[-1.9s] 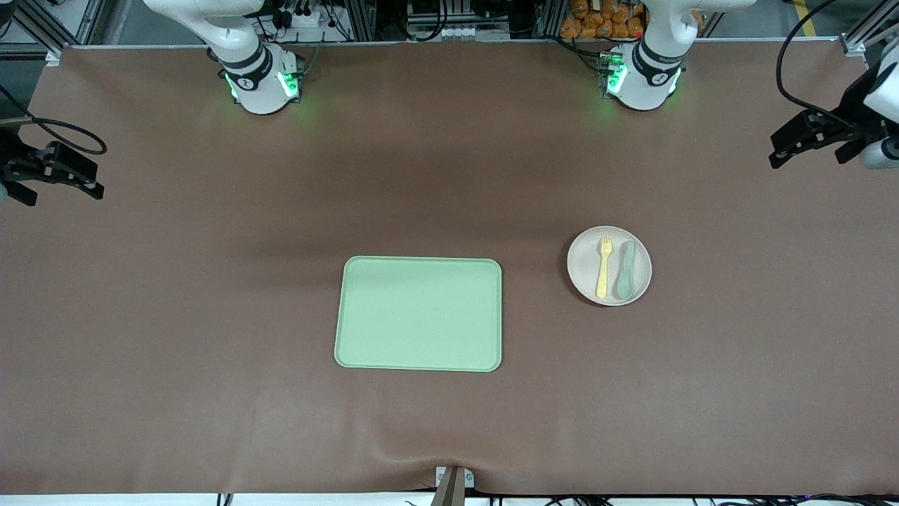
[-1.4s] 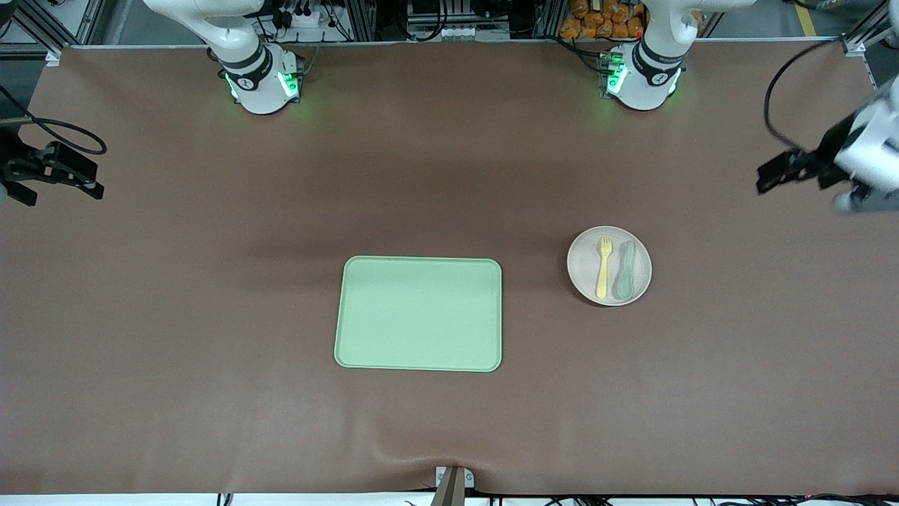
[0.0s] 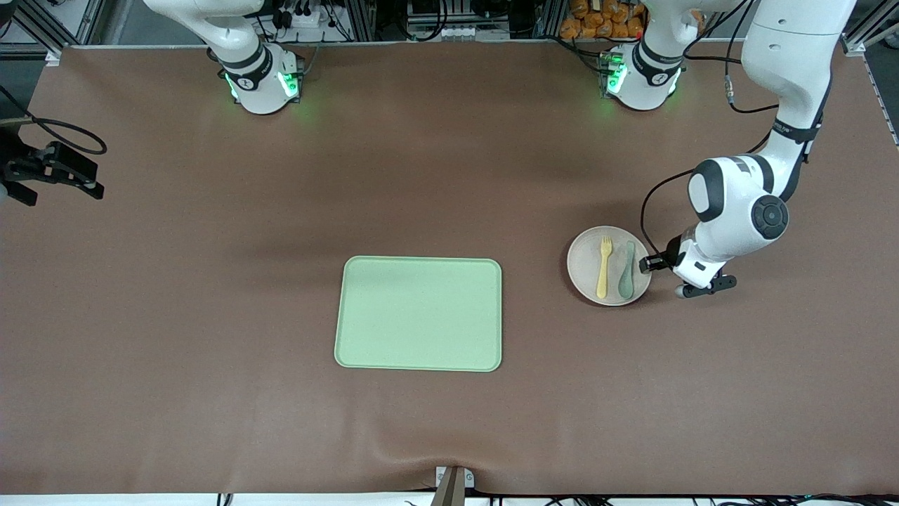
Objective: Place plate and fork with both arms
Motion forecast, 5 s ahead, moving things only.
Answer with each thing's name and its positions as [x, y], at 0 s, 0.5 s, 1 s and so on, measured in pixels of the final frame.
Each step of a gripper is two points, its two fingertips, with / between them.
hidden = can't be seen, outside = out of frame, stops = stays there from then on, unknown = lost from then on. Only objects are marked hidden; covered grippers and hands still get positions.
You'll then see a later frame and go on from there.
beige round plate: [610, 266] [607, 271] [585, 290] [536, 301] [485, 306] [457, 306] stops
yellow fork: [604, 267] [601, 273] [579, 292] [531, 303] [481, 307] [452, 308] stops
green spoon: [627, 270] [624, 274] [606, 291] [559, 304] [506, 309] [476, 309] stops
robot's left gripper: [641, 270]/[657, 266] [640, 268]/[645, 267] [624, 282]/[625, 282] [573, 298]/[575, 298] [503, 300]/[505, 300] [496, 304]/[498, 304] [486, 300]/[494, 300] [492, 310]/[528, 311] [656, 273]/[704, 266] [743, 241]/[796, 230] [765, 229]/[819, 217]
robot's right gripper: [38, 200]/[100, 194] [39, 200]/[100, 194] [39, 200]/[101, 194] [39, 200]/[101, 194] [41, 202]/[102, 196] [40, 202]/[101, 197] [36, 202]/[96, 197] [43, 210]/[102, 205] [86, 239]/[140, 232] [141, 262]/[194, 250] [271, 288]/[319, 285]

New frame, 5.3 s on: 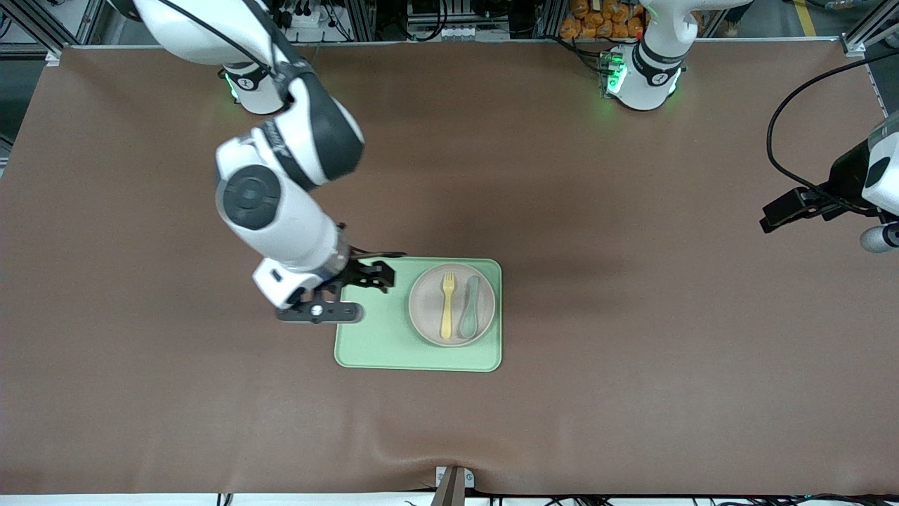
yellow fork: [447, 306] [447, 306] [447, 306] [447, 306] [447, 306] [447, 306] [447, 308] [432, 313] [396, 324] [379, 322] [372, 319]
robot's left gripper: [765, 228]/[820, 216] [772, 222]/[827, 210] [770, 219]/[825, 207] [770, 219]/[825, 207] [770, 217]/[826, 205] [769, 215]/[824, 203] [766, 214]/[822, 203] [762, 214]/[818, 203] [756, 214]/[811, 203] stops
robot's right gripper: [336, 289]/[383, 289] [402, 299]/[442, 300] [418, 297]/[451, 297] [427, 296]/[457, 296] [432, 294]/[456, 295] [439, 292]/[455, 292] [440, 293]/[451, 293] [432, 296]/[443, 297] [393, 308]/[405, 309] [370, 310]/[381, 310] [365, 305]/[381, 306]

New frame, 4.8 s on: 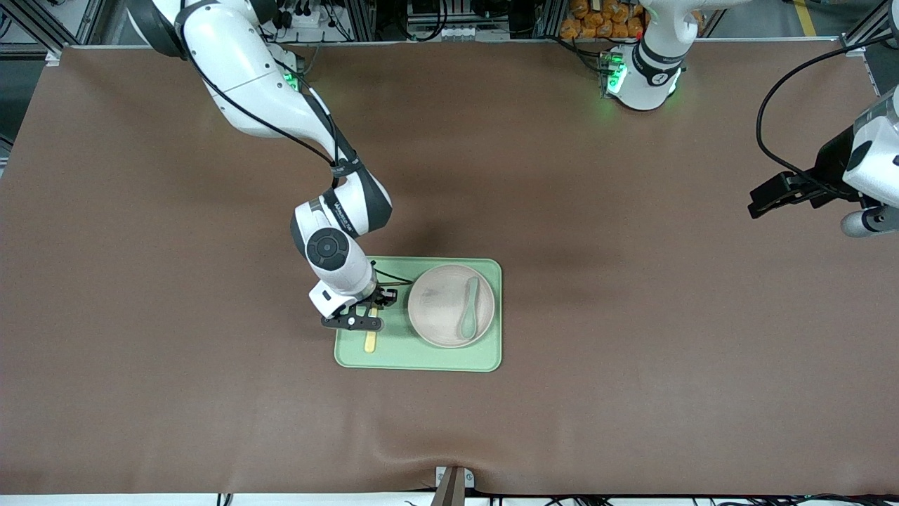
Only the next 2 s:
robot's right gripper: [368, 305]/[379, 306] [351, 303]/[385, 306] [282, 310]/[324, 317] [186, 273]/[235, 275] [119, 227]/[173, 222]

